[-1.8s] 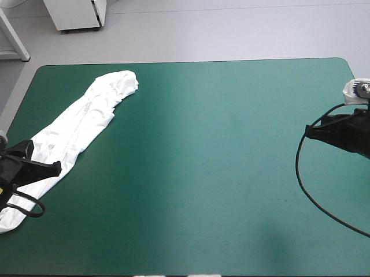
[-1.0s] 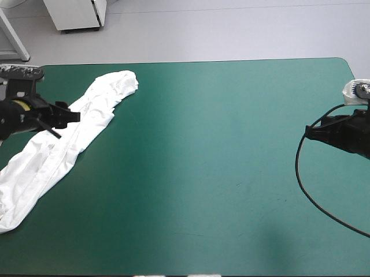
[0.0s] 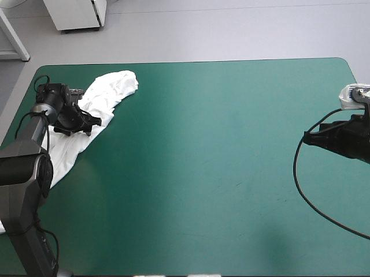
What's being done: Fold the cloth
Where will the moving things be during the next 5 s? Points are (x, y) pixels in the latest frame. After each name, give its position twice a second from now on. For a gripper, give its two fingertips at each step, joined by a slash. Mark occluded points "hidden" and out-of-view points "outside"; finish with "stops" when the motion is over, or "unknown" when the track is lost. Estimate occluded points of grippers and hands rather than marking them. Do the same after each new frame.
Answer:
white T-shirt: (64, 144) (105, 140) (147, 136) (210, 181) (220, 185) (222, 187) stops
left gripper: (68, 135)/(88, 134) (119, 140)/(131, 141) (170, 146)/(173, 147) (239, 215)/(242, 216) (238, 215)/(253, 214) (226, 185)/(244, 180) (165, 167)/(182, 155) (141, 173)/(157, 162) (130, 184)/(143, 175) (127, 188)/(137, 181) (130, 188)/(137, 184)
right gripper: (321, 125)/(317, 142) (320, 126)/(317, 143) (320, 128)/(317, 145) (319, 130)/(316, 147) (317, 131)/(315, 148) (316, 132)/(314, 149) (316, 133)/(314, 149) (316, 134)/(313, 151) (315, 136)/(313, 152) (314, 134)/(312, 150) (312, 130)/(310, 147)

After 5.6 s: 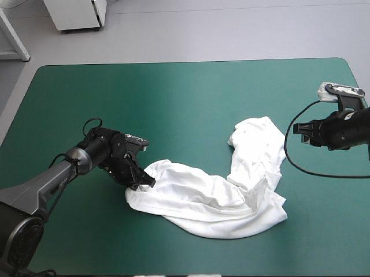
white T-shirt: (222, 187) (222, 187) (222, 187) (222, 187) (223, 185) (221, 166) (227, 114) (210, 97) (219, 120) (218, 139) (212, 151)
left gripper: (134, 188)/(136, 186) (134, 188)/(136, 186) (134, 188)/(136, 186) (134, 188)/(137, 186) (135, 180)/(138, 179) (132, 138)/(135, 136) (103, 52)/(107, 50) (58, 7)/(63, 6) (53, 7)/(57, 4) (115, 44)/(118, 41) (147, 75)/(150, 74)
right gripper: (311, 125)/(308, 143) (296, 119)/(291, 134) (283, 131)/(279, 144) (280, 143)/(284, 147) (278, 134)/(280, 137) (295, 111)/(296, 114) (335, 56)/(336, 60) (363, 14)/(363, 19) (369, 18)/(369, 23) (323, 58)/(323, 62) (280, 78)/(281, 81)

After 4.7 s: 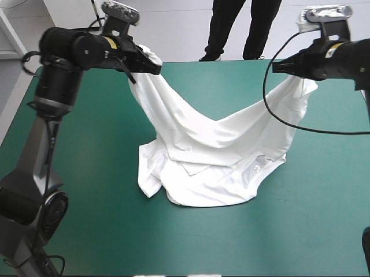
white T-shirt: (215, 144) (212, 151) stops
left gripper: (139, 59)/(142, 57) (147, 83)/(149, 81) (145, 96)/(152, 90) (145, 96)/(156, 84) (144, 102)/(156, 93) (143, 141)/(156, 135) (144, 178)/(157, 171) (145, 193)/(156, 186) (146, 196)/(155, 191) (147, 195)/(153, 192) (148, 195)/(152, 193)
right gripper: (303, 73)/(304, 77) (280, 85)/(281, 88) (279, 90)/(279, 96) (282, 79)/(280, 90) (297, 69)/(293, 82) (311, 64)/(306, 78) (312, 65)/(307, 79) (312, 66)/(307, 80) (310, 71)/(305, 84) (301, 89)/(296, 102) (292, 107)/(287, 120)

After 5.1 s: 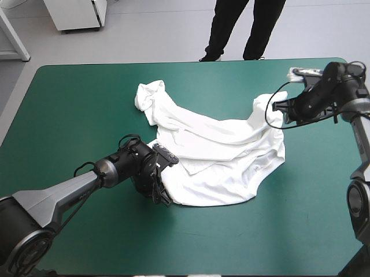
white T-shirt: (212, 151) (212, 151) (212, 151) (212, 151) (222, 133) (220, 91) (207, 84) (228, 111) (237, 132) (236, 147) (236, 150)
left gripper: (149, 194)/(151, 193) (149, 194)/(151, 193) (149, 194)/(151, 193) (150, 191)/(153, 189) (149, 143)/(152, 141) (111, 45)/(114, 41) (49, 2)/(53, 0) (54, 0)/(58, 0) (102, 20)/(106, 19) (153, 49)/(156, 47) (153, 78)/(156, 77)
right gripper: (290, 110)/(286, 123) (279, 125)/(275, 138) (277, 133)/(279, 142) (276, 141)/(283, 143) (286, 113)/(289, 115) (319, 38)/(320, 41) (359, 2)/(359, 3) (369, 0)/(369, 0) (329, 21)/(330, 22) (276, 51)/(278, 53) (273, 72)/(275, 75)

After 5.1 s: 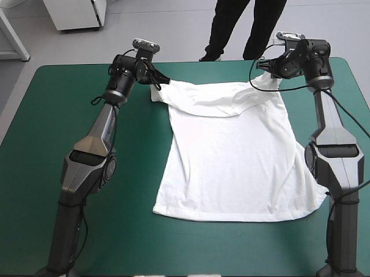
left gripper: (153, 83)/(156, 81) (153, 87)/(163, 78) (153, 79)/(164, 67) (150, 111)/(162, 102) (147, 144)/(161, 136) (150, 184)/(165, 177) (150, 206)/(164, 199) (151, 209)/(160, 204) (155, 208)/(158, 206) stops
right gripper: (273, 76)/(275, 78) (272, 80)/(274, 84) (274, 68)/(273, 76) (291, 49)/(289, 61) (308, 31)/(304, 46) (315, 25)/(311, 40) (317, 25)/(312, 40) (318, 25)/(314, 41) (319, 43)/(314, 58) (319, 88)/(313, 102) (319, 142)/(314, 158)

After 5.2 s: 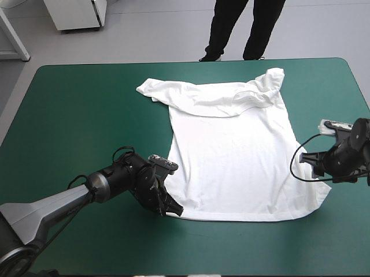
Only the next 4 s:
white T-shirt: (236, 150) (236, 150) (236, 150) (236, 150) (236, 150) (231, 146) (226, 141) (220, 136) (202, 114)
left gripper: (155, 208)/(158, 206) (155, 208)/(158, 206) (155, 208)/(158, 206) (155, 208)/(158, 206) (156, 201)/(159, 199) (112, 132)/(115, 131) (67, 64)/(71, 63) (28, 0)/(32, 0) (53, 0)/(57, 0)
right gripper: (319, 162)/(314, 178) (322, 178)/(318, 191) (324, 185)/(321, 195) (321, 189)/(321, 192) (320, 184)/(320, 187) (337, 121)/(337, 123) (354, 58)/(354, 60) (369, 0)/(369, 0) (366, 0)/(367, 0)

